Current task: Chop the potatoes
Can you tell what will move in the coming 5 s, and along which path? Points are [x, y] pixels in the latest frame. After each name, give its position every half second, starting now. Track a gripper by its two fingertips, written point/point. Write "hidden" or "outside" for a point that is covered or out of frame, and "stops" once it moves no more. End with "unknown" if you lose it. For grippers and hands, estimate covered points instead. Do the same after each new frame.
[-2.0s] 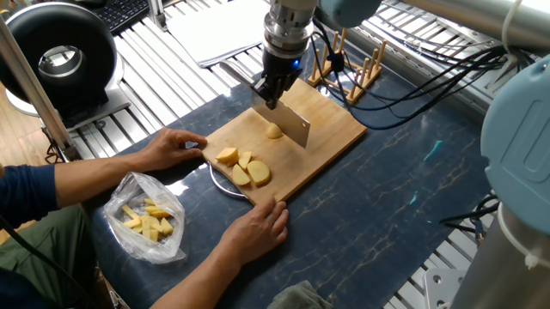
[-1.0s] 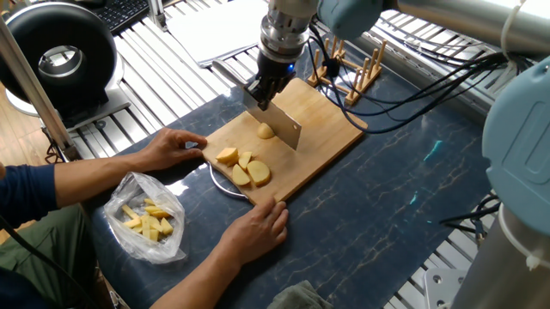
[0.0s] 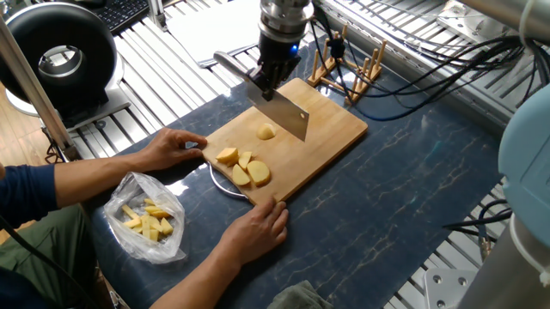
steel cleaver: [272, 102] [268, 103] [264, 104] [263, 106] stops
gripper: [267, 98]/[267, 98] [259, 98]/[259, 97] [260, 98]/[260, 98] [259, 102]/[259, 102] stops

